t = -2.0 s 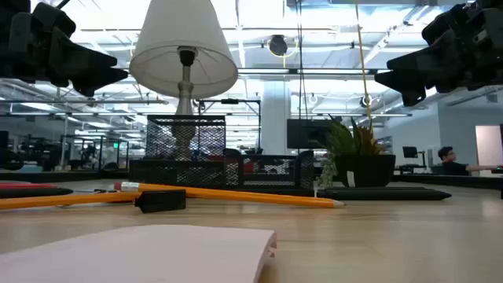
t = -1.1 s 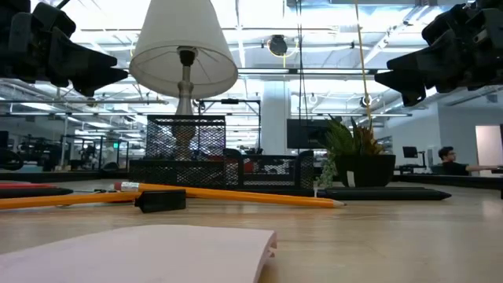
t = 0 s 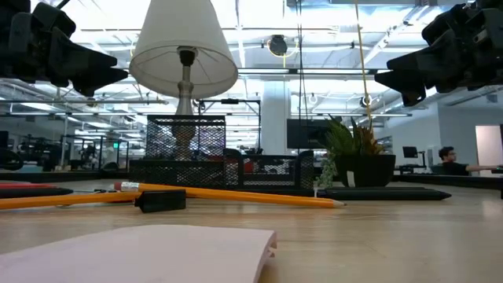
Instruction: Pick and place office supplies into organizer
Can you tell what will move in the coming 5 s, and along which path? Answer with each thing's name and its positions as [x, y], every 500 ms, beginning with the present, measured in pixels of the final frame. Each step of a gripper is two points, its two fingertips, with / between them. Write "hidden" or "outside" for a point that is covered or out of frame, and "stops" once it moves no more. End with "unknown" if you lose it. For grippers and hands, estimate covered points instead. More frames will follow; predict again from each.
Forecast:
robot's right gripper: [390, 80]/[379, 90] [386, 38]/[376, 55] [395, 3]/[378, 27] outside [186, 2]/[193, 24] [175, 90]/[184, 99] [176, 94]/[184, 102] [232, 112]/[234, 116] [332, 101]/[332, 104] [422, 178]/[426, 180] [491, 178]/outside

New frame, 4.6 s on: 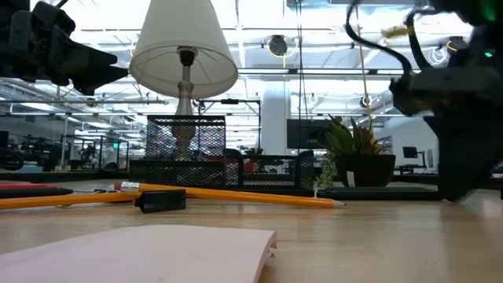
robot's right gripper: [449, 196]/[455, 198] [478, 161]/[490, 167] [474, 133]/[490, 140] [486, 129]/[491, 131] [479, 111]/[494, 112] [481, 142]/outside [493, 168]/outside outside outside outside outside

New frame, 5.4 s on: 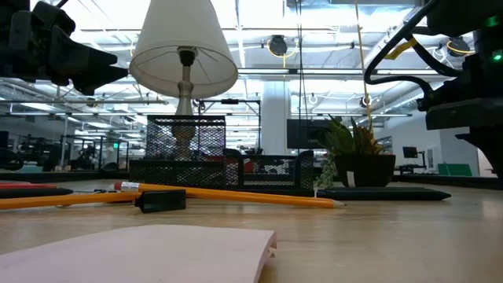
silver paper clips: hidden hidden [331, 126] [278, 121] [204, 105] [193, 126] [196, 138] hidden hidden hidden hidden
robot's right gripper: outside [465, 184]/[487, 183] [350, 135]/[367, 149] [254, 92]/[267, 112] [194, 81]/[205, 98] [183, 105]/[195, 113] [187, 114]/[198, 119] [183, 112]/[201, 120] [174, 93]/[189, 111] [264, 59]/[263, 82] [461, 95]/[434, 117]

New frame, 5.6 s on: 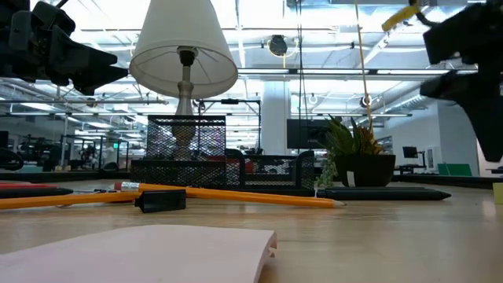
yellow eraser: [500, 193] [500, 193] [500, 193] [493, 189] [423, 127] [323, 62] [248, 78] [199, 87] [192, 109] [181, 150] [172, 183]
robot's right gripper: outside/[492, 157] outside/[477, 167] outside/[492, 189] outside/[499, 193] [423, 131]/[419, 132] [311, 72]/[310, 75] [235, 93]/[235, 95] [200, 95]/[202, 96] [190, 122]/[192, 123] [183, 132]/[186, 133] [191, 105]/[192, 107]

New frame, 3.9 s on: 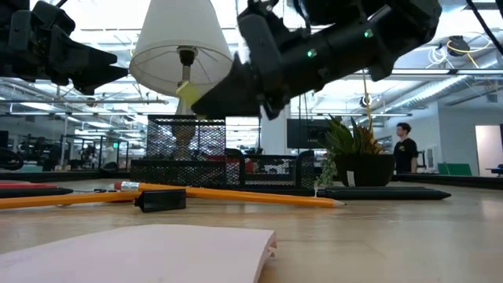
yellow eraser: [194, 101] [183, 142] [172, 183] stops
orange pencil: [230, 195] [230, 195] [230, 195] [230, 195] [230, 195] [230, 195] [230, 195] [222, 183] [198, 124] [174, 64] [174, 63]
robot's right gripper: [197, 115]/[198, 116] [183, 132]/[186, 133] [181, 105]/[183, 107] [212, 95]/[213, 99] [199, 142]/[202, 148] [210, 192]/[212, 190] [212, 201]/[214, 199] [202, 187]/[203, 187] [164, 119]/[165, 120] [160, 55]/[161, 56] [174, 44]/[175, 45]

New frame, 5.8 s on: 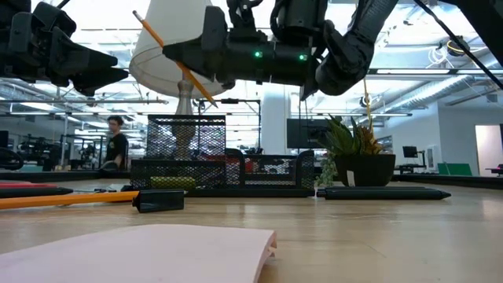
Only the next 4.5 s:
orange pencil: [175, 60] [186, 140] [182, 145] stops
robot's right gripper: [165, 51]/[166, 52] [164, 53]/[167, 56] [165, 58]/[166, 59] [222, 66]/[222, 67] [317, 118]/[313, 119] [370, 175]/[358, 173] [344, 174]/[336, 172] [333, 188]/[326, 186] [342, 209]/[337, 205] [341, 209]/[337, 207]

